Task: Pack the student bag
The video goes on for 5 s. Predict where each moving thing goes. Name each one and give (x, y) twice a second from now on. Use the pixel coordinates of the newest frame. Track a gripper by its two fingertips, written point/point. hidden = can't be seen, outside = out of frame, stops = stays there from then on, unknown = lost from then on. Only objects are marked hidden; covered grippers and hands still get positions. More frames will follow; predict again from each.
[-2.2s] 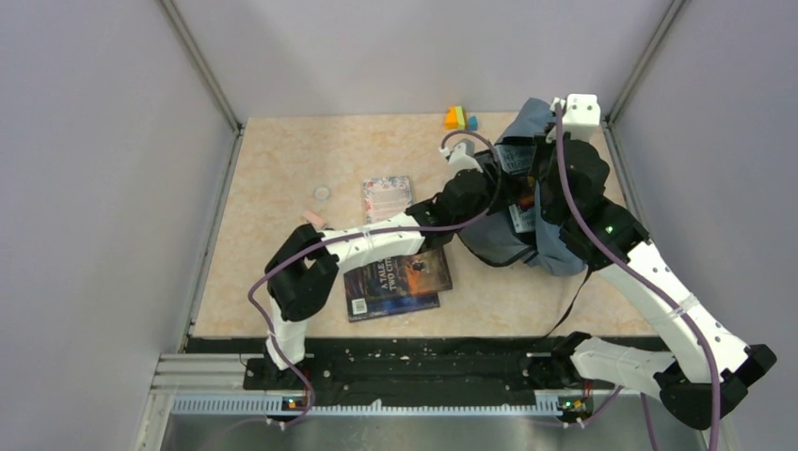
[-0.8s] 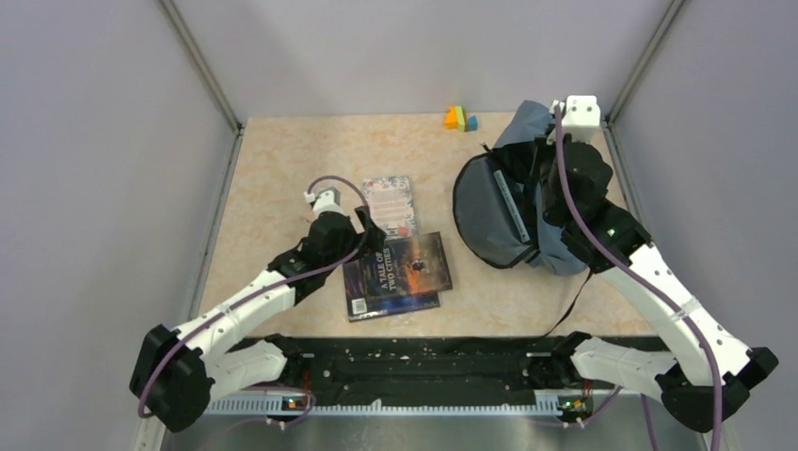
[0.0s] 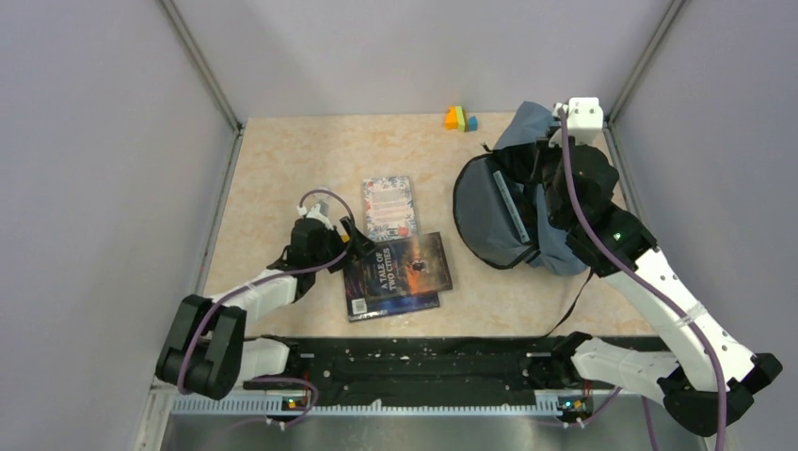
A Tale of Two Cities book: (405, 265) (409, 267) (409, 269) (399, 261) (428, 228) (461, 204) (485, 189) (493, 174) (507, 188) (514, 198) (520, 203)
robot's left gripper: (355, 257)/(376, 245) (367, 253)/(378, 247) (368, 248)/(370, 247) (361, 239)/(364, 238) (379, 194)/(382, 193) (431, 175)/(433, 173) (459, 158)/(461, 156) (464, 144)/(465, 142) (475, 167)/(477, 163) (481, 175)/(498, 157) (446, 183)/(474, 177)

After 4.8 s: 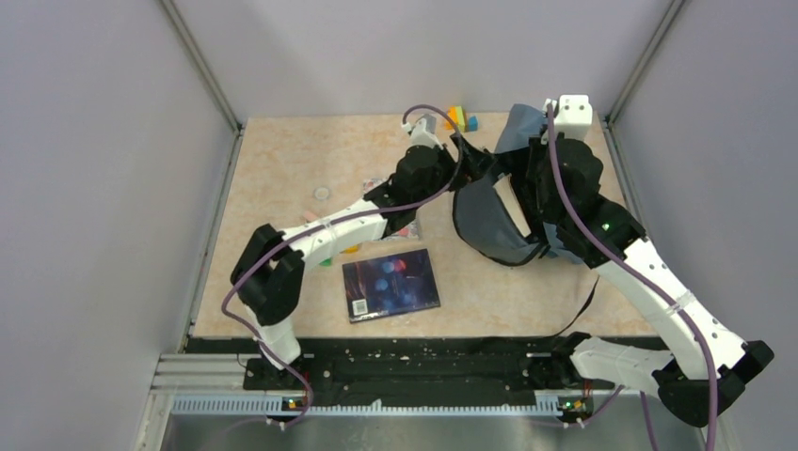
white floral book: (389, 208) (389, 208) (389, 208) (390, 208) (390, 208) (395, 206) (399, 205) (402, 203) (405, 201) stops
robot's left gripper: (470, 170)/(494, 159) (384, 231)/(413, 225) (339, 262)/(363, 246) (356, 229)/(377, 214) (367, 231)/(385, 218) (377, 223)/(391, 211) (381, 215)/(392, 203) (382, 214)/(391, 203) (387, 211)/(394, 201) (390, 199)/(396, 191) (390, 203)/(397, 194)

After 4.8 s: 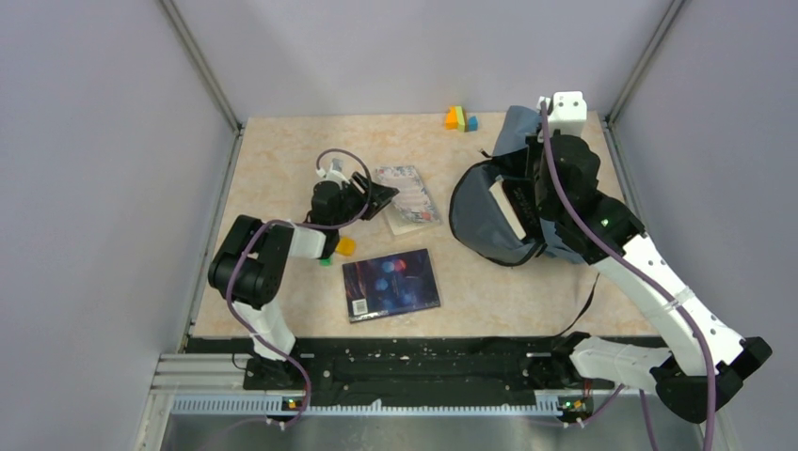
blue-grey backpack: (519, 192) (519, 192) (519, 192) (519, 192) (519, 193) (512, 206) (497, 229) stops
white floral book: (408, 199) (409, 198) (411, 198) (412, 197) (413, 196) (413, 196) (413, 196) (412, 196) (410, 196) (390, 209) (387, 211)
robot's left gripper: (391, 199)/(398, 190) (390, 211)/(397, 201) (390, 214)/(397, 204) (394, 211)/(394, 211) (380, 210)/(380, 210) (364, 212)/(381, 204) (364, 207)/(383, 197) (375, 203)/(392, 190) (380, 202)/(396, 189) (364, 205)/(375, 195) (370, 202)/(379, 193)
robot's right gripper: (545, 140)/(546, 140) (545, 140)/(546, 140) (544, 140)/(545, 140) (544, 140)/(545, 140) (544, 140)/(545, 140) (514, 146)/(559, 141) (426, 147)/(462, 133) (417, 156)/(444, 149) (410, 185)/(431, 181) (388, 201)/(405, 198) (383, 201)/(398, 199)

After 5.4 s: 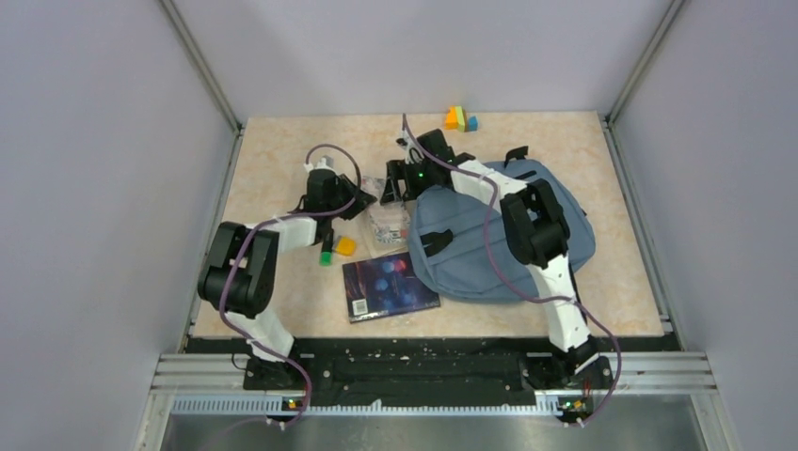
blue-grey backpack: (501, 232) (501, 232) (501, 232) (502, 232) (510, 224) (490, 212) (486, 220) stops
white floral book: (385, 213) (374, 199) (351, 189) (338, 200) (345, 208) (387, 204) (429, 223) (443, 241) (452, 230) (465, 217) (476, 216)
robot's left gripper: (372, 201)/(375, 199) (361, 183)/(365, 180) (332, 174)/(337, 171) (323, 188)/(328, 186) (328, 194)/(333, 192) (379, 187)/(383, 186) (408, 205)/(411, 203) (434, 231)/(437, 228) (438, 212)/(441, 209) (454, 193)/(457, 191) (453, 203)/(475, 194)
robot's right gripper: (380, 205)/(400, 201) (406, 175)/(434, 162) (412, 247)/(441, 224) (419, 257)/(446, 237) (442, 224)/(443, 224) (470, 162)/(471, 161) (463, 170)/(464, 169) (464, 170)/(465, 169) (467, 173)/(468, 173) stops

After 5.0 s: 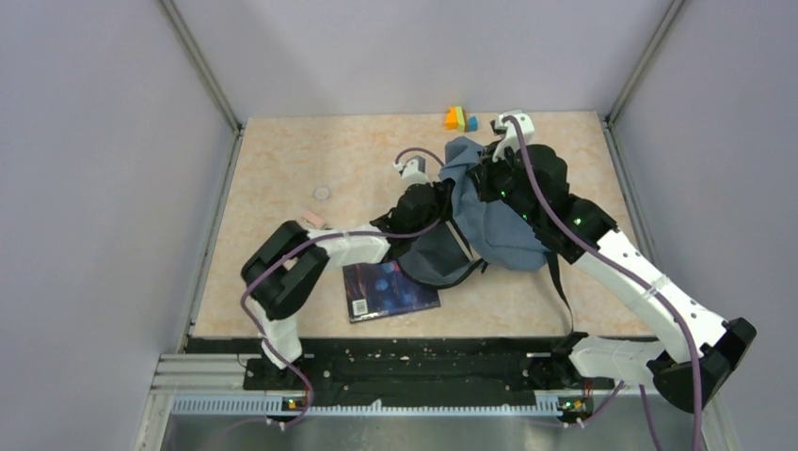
blue-grey backpack: (483, 218) (483, 218) (486, 217) (501, 209) stops
dark blue glossy book with barcode: (390, 285) (390, 285) (390, 285) (390, 285) (390, 285) (390, 285) (388, 285) (385, 281) (382, 266) (400, 246) (418, 260)
robot's left gripper: (450, 202)/(473, 193) (400, 219)/(429, 212) (369, 244)/(398, 235) (330, 288)/(358, 273) (337, 296)/(363, 280) (347, 292)/(365, 280) (348, 291)/(365, 280) (342, 289)/(355, 281) (342, 283)/(354, 275) (370, 250)/(380, 242) (424, 223)/(430, 220)
robot's right gripper: (471, 168)/(472, 168) (474, 169)/(476, 169) (447, 191)/(448, 191) (453, 205)/(483, 198) (430, 253)/(457, 244) (420, 281)/(440, 277) (413, 282)/(432, 277) (413, 286)/(427, 281) (406, 258)/(419, 252) (414, 228)/(429, 223) (424, 249)/(446, 244)

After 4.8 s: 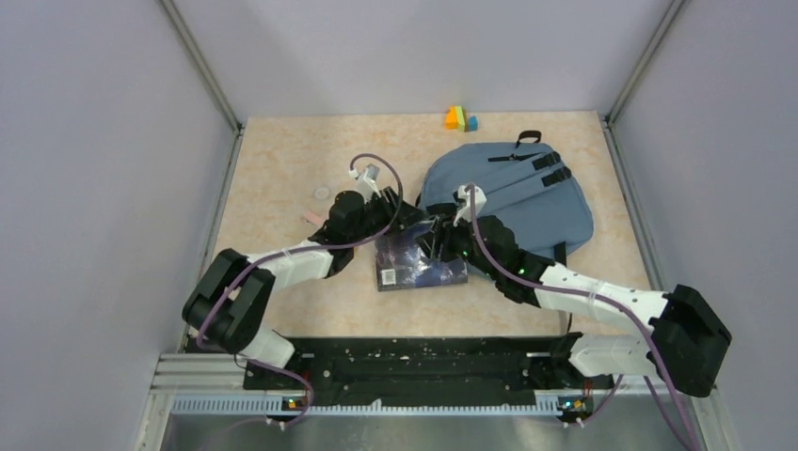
dark blue glossy book with barcode: (420, 254) (415, 269) (412, 275) (411, 272) (410, 268) (418, 241) (418, 258) (408, 280) (386, 266) (326, 230) (317, 225)
robot's left gripper: (421, 216)/(427, 213) (410, 229)/(426, 224) (375, 262)/(398, 255) (367, 274)/(388, 266) (372, 273)/(388, 267) (367, 241)/(391, 242) (383, 234)/(400, 254) (403, 276)/(406, 290) (391, 257)/(394, 261) (316, 220)/(321, 218) (310, 221)/(315, 219)
robot's right gripper: (416, 236)/(430, 232) (440, 245)/(469, 242) (445, 281)/(468, 284) (436, 278)/(455, 282) (430, 270)/(443, 270) (431, 233)/(435, 232) (436, 259)/(438, 255) (427, 272)/(427, 267) (420, 253)/(434, 222) (423, 208)/(455, 192) (410, 228)/(433, 213)

